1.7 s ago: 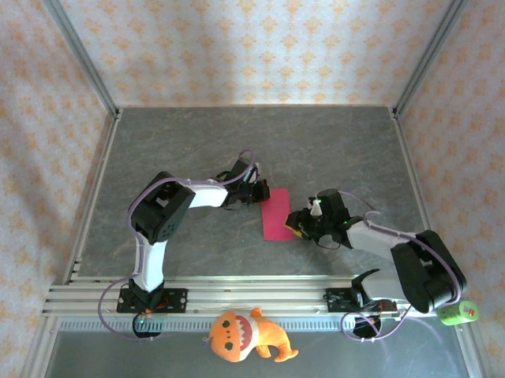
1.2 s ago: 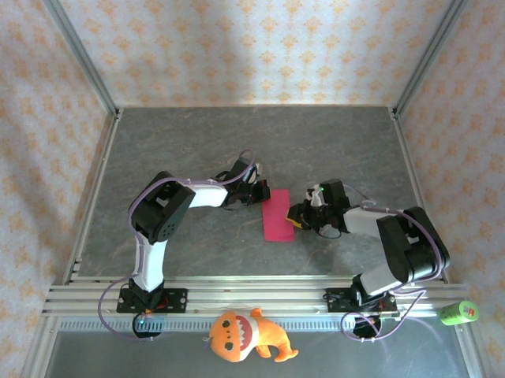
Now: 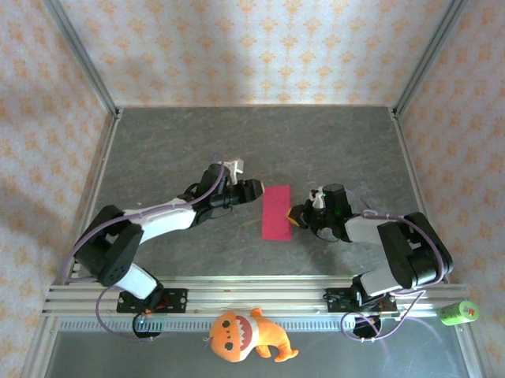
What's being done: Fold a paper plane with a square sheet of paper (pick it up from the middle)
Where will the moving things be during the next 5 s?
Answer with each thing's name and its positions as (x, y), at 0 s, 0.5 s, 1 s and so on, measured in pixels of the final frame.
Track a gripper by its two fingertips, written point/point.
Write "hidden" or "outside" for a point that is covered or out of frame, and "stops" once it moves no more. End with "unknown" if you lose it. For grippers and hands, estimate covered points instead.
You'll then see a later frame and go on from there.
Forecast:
robot's left gripper: (254, 189)/(263, 187) (236, 192)/(244, 190) (238, 197)/(247, 197) (242, 200)/(251, 200) (245, 210)/(257, 215) (270, 221)/(284, 237) (270, 219)/(284, 237) (266, 217)/(279, 237) (272, 214)/(282, 231) (274, 218)/(279, 226) (275, 220)/(275, 221)
robot's right gripper: (287, 216)/(287, 216) (279, 210)/(280, 211) (276, 209)/(278, 211) stops

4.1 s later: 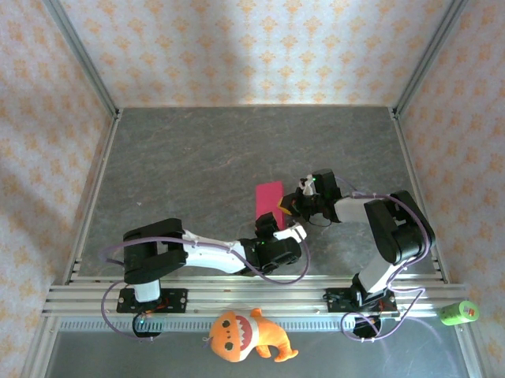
robot's left gripper: (272, 215)/(281, 230) (275, 218)/(279, 226) (275, 219)/(275, 220) (279, 215)/(279, 215) (279, 212)/(279, 212) (279, 213)/(280, 213) (276, 215)/(276, 215) (275, 215)/(275, 215) (273, 213)/(281, 225) (271, 211)/(281, 226) (272, 213)/(277, 220)
robot's right gripper: (278, 206)/(278, 206) (278, 206)/(278, 206) (278, 203)/(281, 207) (297, 196)/(302, 201) (293, 200)/(297, 205) (287, 201)/(292, 209) (276, 201)/(281, 207) (276, 205)/(279, 208) (277, 206)/(277, 206) stops

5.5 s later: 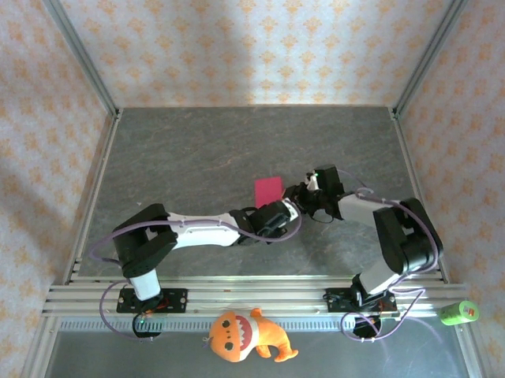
robot's left gripper: (276, 218)/(277, 219) (277, 214)/(277, 214) (281, 214)/(281, 214) (276, 212)/(277, 212) (269, 213)/(269, 213) (266, 214)/(266, 214) stops
robot's right gripper: (282, 198)/(286, 203) (297, 206)/(299, 208) (283, 220)/(283, 220) stops

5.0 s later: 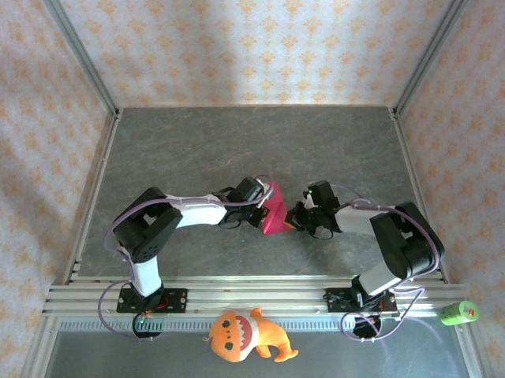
robot's right gripper: (285, 222)/(285, 222) (285, 222)/(285, 222) (279, 212)/(279, 212) (270, 210)/(270, 210) (274, 216)/(274, 216) (275, 208)/(275, 208) (280, 203)/(280, 203) (282, 205)/(282, 205) (278, 200)/(278, 200) (273, 213)/(273, 213) (274, 214)/(274, 214)

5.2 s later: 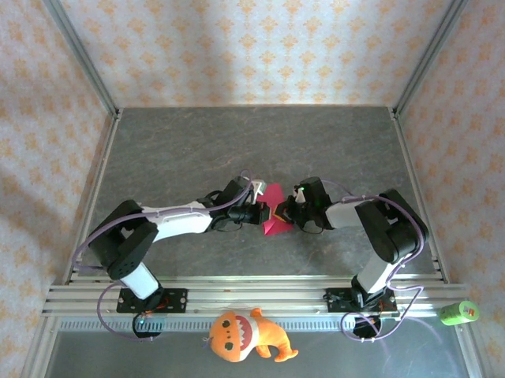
robot's left gripper: (269, 213)/(270, 213) (273, 225)/(274, 225) (273, 230)/(273, 230) (271, 233)/(271, 233) (268, 240)/(268, 240) (273, 224)/(274, 224) (274, 225)/(274, 225) (268, 230)/(269, 230) stops
robot's right gripper: (274, 214)/(274, 214) (274, 214)/(274, 214) (274, 214)/(274, 214) (274, 214)/(274, 214) (274, 215)/(274, 215) (274, 215)/(274, 215) (274, 215)/(274, 215) (275, 217)/(275, 217) (275, 219)/(275, 219) (287, 208)/(287, 208) (276, 211)/(276, 211)

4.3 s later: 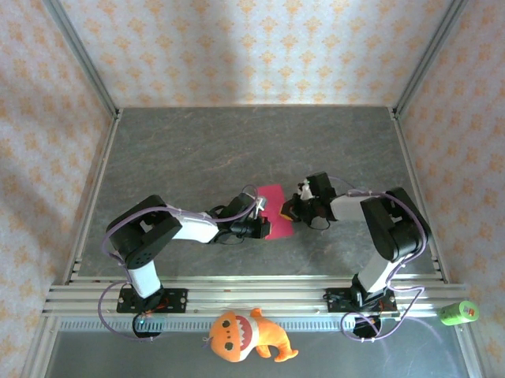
robot's left gripper: (269, 229)/(269, 229) (269, 228)/(269, 228) (265, 228)/(265, 228) (271, 224)/(272, 224) (273, 226)/(274, 226) (265, 234)/(266, 234) (259, 240)/(259, 240) (268, 224)/(268, 224) stops
robot's right gripper: (281, 214)/(281, 214) (285, 205)/(285, 205) (277, 216)/(277, 216) (277, 216)/(277, 216) (277, 217)/(277, 217) (276, 217)/(276, 217) (276, 217)/(276, 217) (276, 217)/(276, 217) (278, 213)/(278, 213) (273, 222)/(273, 222) (281, 215)/(281, 215)

